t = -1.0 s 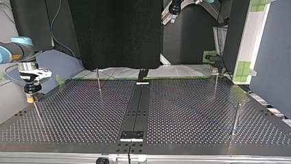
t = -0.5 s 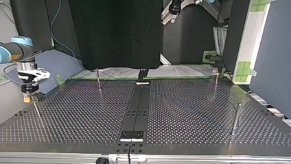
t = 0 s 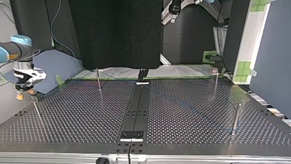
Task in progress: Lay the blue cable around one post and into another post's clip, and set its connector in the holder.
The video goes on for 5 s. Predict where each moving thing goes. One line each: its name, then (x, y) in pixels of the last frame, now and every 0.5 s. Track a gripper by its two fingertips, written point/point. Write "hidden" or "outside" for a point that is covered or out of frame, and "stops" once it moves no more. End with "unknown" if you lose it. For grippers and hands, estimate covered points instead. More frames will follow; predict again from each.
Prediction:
left gripper: (20, 99)/(32, 94) (11, 92)/(25, 87) (13, 92)/(27, 88) (35, 85)/(46, 81) (56, 79)/(65, 74) (77, 72)/(84, 68) (96, 67)/(101, 63) (115, 63)/(119, 58) (123, 59)/(126, 55) (128, 55)/(131, 51) (128, 56)/(131, 52)
right gripper: (172, 22)/(173, 20) (171, 22)/(172, 20) (170, 21)/(170, 19) (171, 25)/(170, 23) (171, 29)/(170, 27) (172, 34)/(170, 30) (172, 34)/(170, 31) (172, 34)/(170, 32) (175, 34)/(173, 32) (178, 34)/(176, 32) (178, 35)/(175, 32)

